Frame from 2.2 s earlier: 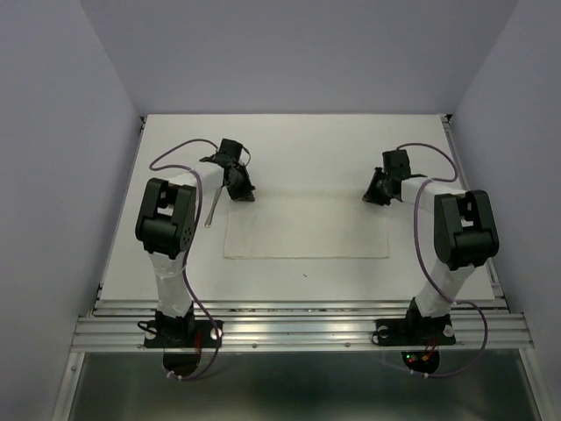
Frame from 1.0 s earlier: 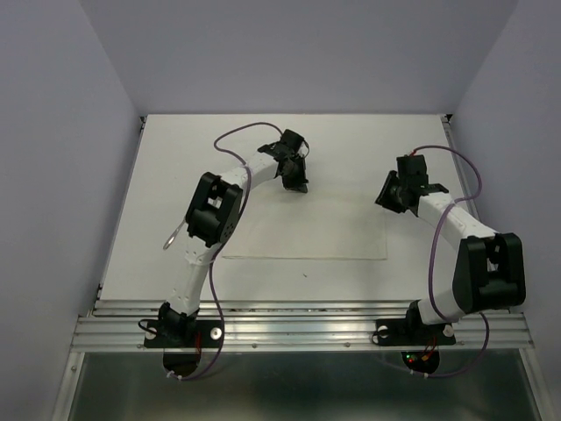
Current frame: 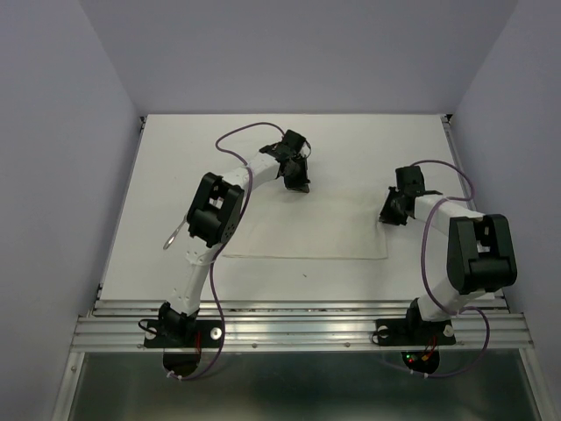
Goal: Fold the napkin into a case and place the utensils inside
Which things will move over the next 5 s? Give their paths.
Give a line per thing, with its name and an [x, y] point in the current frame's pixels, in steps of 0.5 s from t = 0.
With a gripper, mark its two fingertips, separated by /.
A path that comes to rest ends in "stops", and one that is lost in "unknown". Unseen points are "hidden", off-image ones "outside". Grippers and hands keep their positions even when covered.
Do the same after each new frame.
white cloth napkin: [305, 223] [304, 223] [299, 223] [293, 223] [291, 223] [291, 226] stops
robot's left gripper: [308, 191]/[308, 191] [309, 191]/[309, 191] [310, 191]/[310, 191] [309, 191]/[309, 191] [296, 185]/[296, 185] [252, 218]/[252, 218] [270, 224]/[270, 224] [267, 228]/[267, 228] [253, 229]/[253, 229] [256, 227]/[256, 227] [257, 227]/[257, 227]
robot's right gripper: [379, 219]/[380, 220] [379, 220]/[379, 220] [369, 213]/[369, 213] [336, 207]/[336, 207] [336, 206]/[336, 206] [326, 198]/[326, 198] [307, 196]/[307, 196] [290, 208]/[290, 208] [283, 213]/[283, 213] [267, 222]/[267, 222] [259, 220]/[259, 220]

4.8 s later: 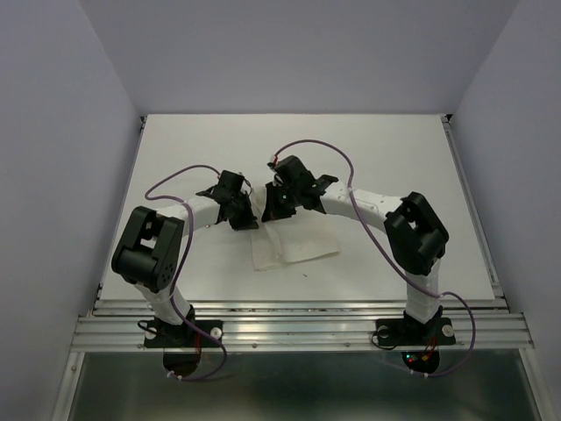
robot's left gripper: [257, 227]/[257, 227] [257, 227]/[257, 227] [256, 229]/[256, 229] [247, 231]/[247, 231] [251, 235]/[251, 235] [255, 233]/[255, 233] [256, 232]/[256, 232] [256, 232]/[256, 232] [256, 232]/[256, 232] [249, 237]/[249, 237] [244, 238]/[244, 238]

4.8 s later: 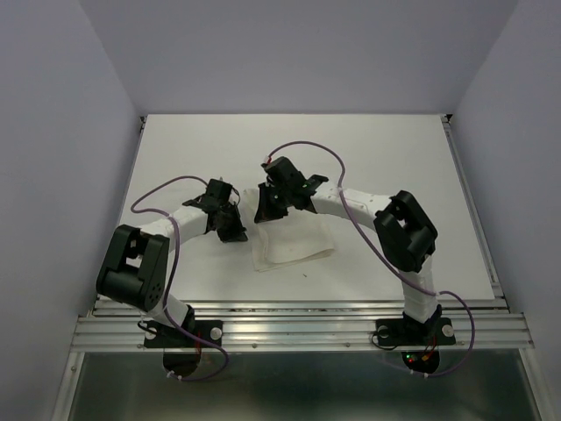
robot's left gripper: [246, 238]/[246, 238] [238, 233]/[238, 233] [234, 227]/[238, 225] [240, 227]/[249, 222] [250, 247]/[256, 244] [255, 256]/[259, 254] [254, 259]/[261, 256] [257, 261]/[262, 259] [261, 261]/[261, 261] [260, 259]/[260, 259] [260, 256]/[260, 256]
robot's right gripper: [254, 221]/[254, 221] [240, 229]/[255, 228] [273, 209]/[285, 210] [318, 227]/[332, 229] [324, 238]/[338, 240] stops

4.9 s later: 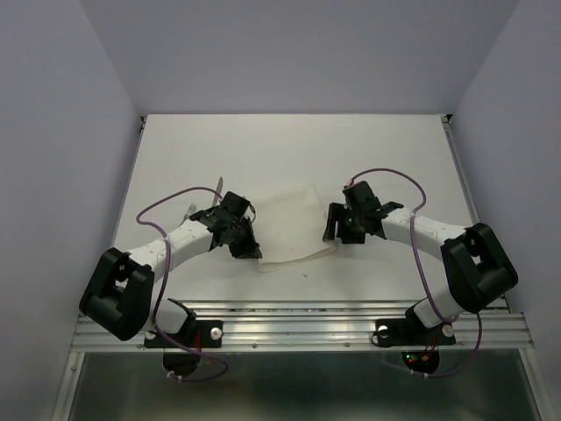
robot's left gripper: [260, 256]/[260, 256] [256, 253]/[256, 253] [254, 252]/[254, 252] [252, 252]/[252, 252] [251, 252]/[251, 252] [249, 251]/[249, 251] [249, 251]/[249, 251] [253, 248]/[253, 248] [250, 263]/[250, 263] stops
robot's right gripper: [322, 239]/[339, 242] [319, 242]/[336, 244] [322, 241]/[339, 245] [329, 245]/[343, 249] [323, 246]/[335, 249] [315, 249]/[325, 251] [319, 252]/[319, 252] [321, 242]/[328, 243] [328, 245]/[332, 246] [322, 246]/[323, 246] [317, 254]/[317, 254]

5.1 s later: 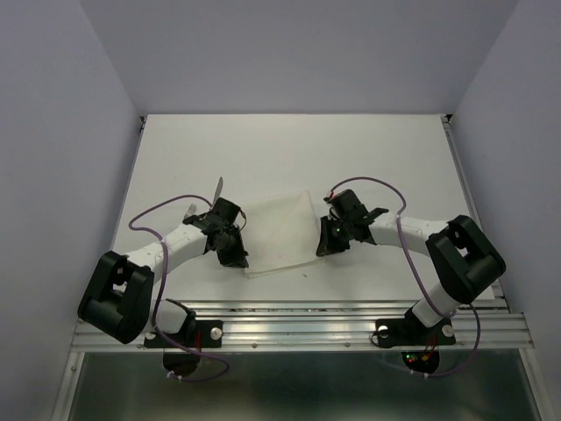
robot's left gripper: [246, 265]/[246, 265] [237, 239]/[248, 234] [239, 215]/[245, 212] [233, 206]/[237, 204] [234, 202]/[238, 200] [233, 195]/[239, 192] [248, 205]/[253, 203] [243, 195]/[248, 193] [241, 195]/[246, 193] [239, 194]/[245, 192] [204, 168]/[213, 164]
robot's right gripper: [316, 254]/[317, 254] [318, 254]/[318, 254] [313, 227]/[314, 227] [307, 196]/[307, 196] [302, 192]/[302, 192] [303, 192]/[303, 192] [289, 193]/[290, 193] [292, 195]/[293, 195] [307, 234]/[307, 234] [324, 245]/[325, 245] [271, 246]/[283, 239]

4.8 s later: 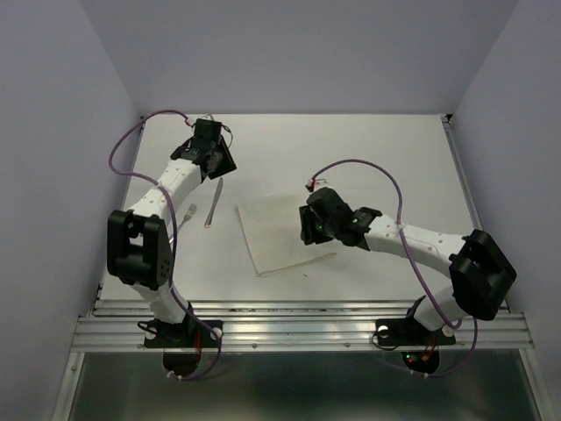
robot's left gripper: [224, 171]/[232, 168] [189, 179]/[199, 173] [192, 185]/[202, 179] [195, 186]/[204, 181] [196, 186]/[205, 180] [197, 188]/[206, 182] [198, 189]/[207, 184] [198, 190]/[208, 184] [201, 192]/[210, 187] [204, 193]/[213, 188] [213, 194]/[222, 190]
robot's right gripper: [303, 235]/[313, 233] [255, 274]/[266, 264] [257, 275]/[263, 269] [257, 272]/[260, 269] [258, 269]/[258, 269] [256, 259]/[256, 259] [274, 223]/[274, 223] [288, 204]/[288, 204] [299, 195]/[299, 195] [301, 194]/[301, 194] [304, 193]/[304, 193]

